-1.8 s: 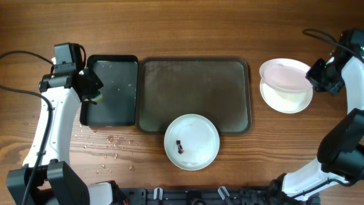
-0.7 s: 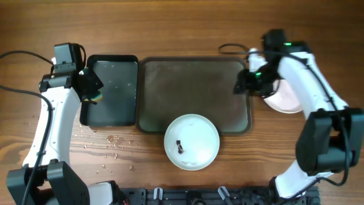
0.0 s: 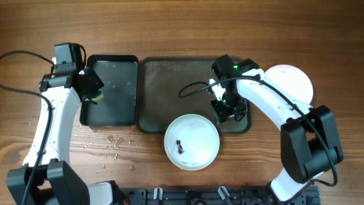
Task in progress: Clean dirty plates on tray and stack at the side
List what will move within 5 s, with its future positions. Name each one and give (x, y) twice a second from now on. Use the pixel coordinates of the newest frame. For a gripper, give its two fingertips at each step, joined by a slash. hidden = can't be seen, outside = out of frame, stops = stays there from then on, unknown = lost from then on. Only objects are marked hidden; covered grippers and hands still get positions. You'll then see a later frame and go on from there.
pale blue plate: (192, 142) (189, 133) (185, 124) (183, 110) (188, 92) (189, 93) (189, 93) (189, 93) (187, 93) (181, 92) (178, 92)
green and yellow sponge: (94, 86) (94, 86) (94, 86) (94, 86) (94, 86) (118, 75) (144, 68) (173, 75) (175, 78) (172, 80) (169, 82)
robot's left gripper: (90, 87)/(90, 87) (90, 87)/(90, 87) (90, 87)/(90, 87) (90, 87)/(90, 87) (90, 87)/(90, 86) (104, 75)/(104, 75) (147, 68)/(147, 68) (173, 76)/(173, 76) (175, 80)/(175, 80) (173, 82)/(173, 82) (170, 84)/(170, 84)
robot's right gripper: (217, 122)/(225, 119) (211, 125)/(219, 122) (214, 127)/(215, 127) (205, 100)/(206, 100) (212, 85)/(212, 85) (209, 76)/(219, 76) (216, 82)/(225, 84) (215, 89)/(219, 90) (213, 95)/(215, 96) (202, 97)/(206, 98) (202, 93)/(205, 94)

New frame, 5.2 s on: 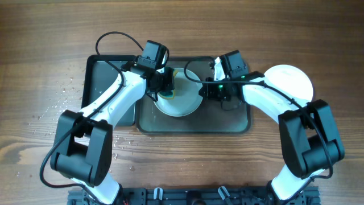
pale blue plate: (178, 92) (178, 92) (178, 92) (179, 92) (179, 92) (179, 92) (179, 92) (181, 92) (185, 94) (189, 95) (190, 95)
green and yellow sponge: (168, 83) (168, 83) (166, 89) (172, 92) (181, 90) (172, 83) (166, 87) (168, 89) (172, 91) (176, 93) (177, 93)
robot's left gripper: (169, 85)/(169, 85) (169, 85)/(169, 85) (166, 89)/(166, 89) (172, 93)/(172, 93) (188, 98)/(188, 98) (168, 81)/(168, 81) (166, 90)/(166, 90) (176, 94)/(176, 94) (178, 95)/(178, 95) stops
robot's right gripper: (199, 93)/(203, 93) (202, 94)/(202, 94) (202, 94)/(202, 94) (202, 94)/(203, 94) (202, 94)/(203, 94) (202, 94)/(203, 94) (202, 94)/(203, 94) (197, 93)/(208, 95) (208, 75)/(226, 84) (215, 72)/(235, 81) (215, 72)/(235, 81)

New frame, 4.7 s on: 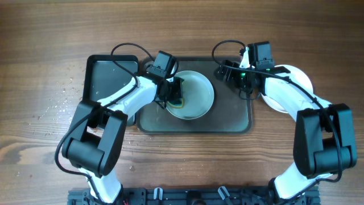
green and yellow sponge: (176, 93) (177, 92) (177, 92) (177, 93) (177, 93) (178, 93) (185, 94) (194, 94) (182, 86) (178, 83) (170, 80)
robot's left gripper: (179, 95)/(179, 95) (179, 94)/(180, 94) (180, 95)/(180, 95) (180, 95)/(180, 95) (180, 95)/(181, 95) (180, 95)/(181, 95) (183, 96)/(184, 96) (200, 93)/(200, 93) (183, 90)/(183, 90) (183, 96)/(183, 96) (169, 79)/(170, 79)
robot's right gripper: (215, 72)/(235, 81) (215, 72)/(235, 81) (215, 72)/(235, 81) (221, 78)/(227, 83) (212, 96)/(220, 99) (213, 100)/(213, 100) (213, 99)/(213, 99) (214, 98)/(214, 98) (214, 98)/(214, 98) (213, 98)/(214, 98) (210, 98)/(216, 99)

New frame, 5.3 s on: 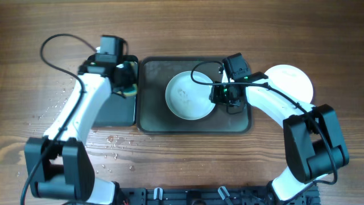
green and yellow sponge: (130, 79) (121, 89) (119, 94) (118, 88) (108, 68) (108, 68) (111, 66) (125, 64) (149, 74) (176, 88) (183, 88)
robot's left gripper: (126, 81)/(128, 80) (109, 94)/(130, 86) (113, 97)/(126, 92) (115, 87)/(115, 87) (108, 73)/(108, 73) (108, 73)/(108, 73) (109, 71)/(109, 71) (117, 66)/(117, 66) (167, 79)/(167, 79) (178, 91)/(178, 91) (185, 97)/(185, 97)

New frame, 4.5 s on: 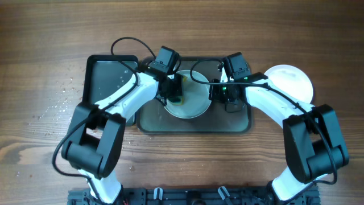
pale blue plate: (187, 94) (187, 94) (188, 95) (188, 95) (188, 95) (188, 95) (187, 95) (187, 95) (183, 95) (180, 95) (167, 69)
green and yellow sponge: (177, 89) (183, 88) (189, 86) (179, 86) (182, 93) (185, 90) (131, 74) (102, 82) (102, 84) stops
robot's left gripper: (177, 92)/(178, 92) (186, 97)/(187, 97) (200, 97)/(200, 97) (177, 88)/(177, 88) (187, 97)/(187, 97) (192, 93)/(193, 92) (123, 77)/(123, 76) (102, 86)/(103, 86) (102, 87)/(103, 87) stops
robot's right gripper: (211, 95)/(211, 95) (212, 96)/(212, 96) (212, 96)/(212, 96) (212, 96)/(212, 96) (212, 96)/(212, 96) (207, 95)/(216, 97) (207, 95)/(216, 97) (209, 96)/(213, 97) (211, 97)/(211, 97) (204, 97)/(204, 97) (194, 71)/(194, 71)

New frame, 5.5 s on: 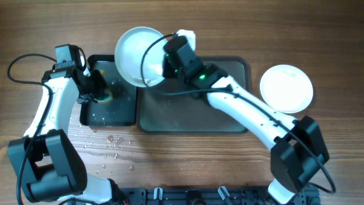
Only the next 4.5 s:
pale blue plate: (142, 57) (128, 56) (114, 50) (112, 43) (110, 43) (126, 63) (173, 61) (231, 65) (285, 80) (291, 87)
robot's right gripper: (169, 57)/(170, 57) (154, 49)/(154, 49) (131, 34)/(131, 33) (125, 28)/(125, 28) (126, 30)/(126, 29) (145, 51)/(145, 51) (194, 45)/(194, 45) (272, 67)/(272, 67) (318, 87)/(318, 87) (319, 95)/(319, 95)

